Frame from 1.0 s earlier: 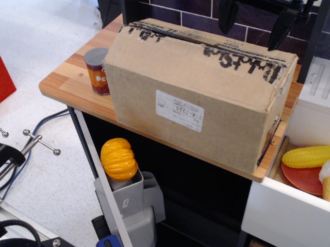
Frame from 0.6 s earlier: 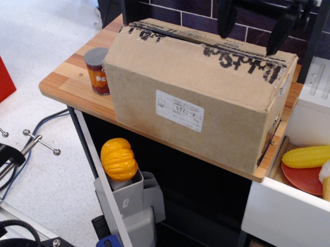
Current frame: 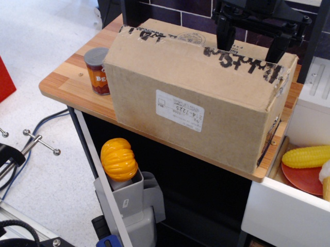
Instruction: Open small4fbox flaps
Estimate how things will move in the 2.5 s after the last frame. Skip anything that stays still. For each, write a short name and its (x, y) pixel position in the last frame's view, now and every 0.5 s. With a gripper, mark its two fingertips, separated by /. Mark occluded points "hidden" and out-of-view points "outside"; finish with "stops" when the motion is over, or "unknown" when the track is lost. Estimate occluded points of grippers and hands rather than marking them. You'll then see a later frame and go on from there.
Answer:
cardboard box flap with black handwriting: (192, 66) (189, 65) (185, 66) (180, 71) (173, 85) (169, 102)
black robot gripper: (223, 56)/(268, 70) (215, 59)/(263, 72) (207, 56)/(258, 72) (203, 62)/(258, 79) (189, 90)/(245, 106) (184, 109)/(239, 125)

